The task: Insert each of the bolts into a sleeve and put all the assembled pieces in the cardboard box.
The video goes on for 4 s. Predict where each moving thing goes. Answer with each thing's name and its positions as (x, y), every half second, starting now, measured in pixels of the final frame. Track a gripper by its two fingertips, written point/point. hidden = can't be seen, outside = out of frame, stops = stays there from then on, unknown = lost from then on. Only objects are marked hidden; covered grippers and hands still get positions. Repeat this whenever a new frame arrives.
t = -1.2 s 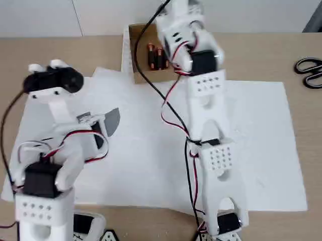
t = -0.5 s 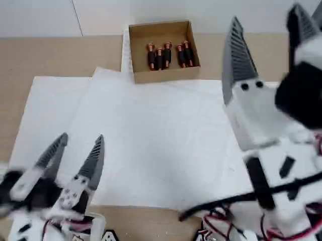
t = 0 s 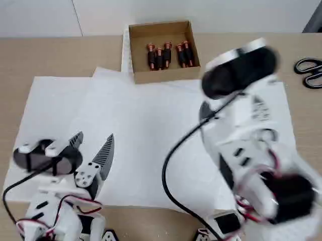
left gripper: (81, 132)/(113, 134) (90, 135)/(118, 137) (98, 141)/(124, 142) (101, 149)/(126, 149) stops
right gripper: (205, 101)/(250, 89) (193, 120)/(228, 114) (200, 135)/(232, 130) (201, 144)/(233, 140) (201, 148)/(233, 145) stops

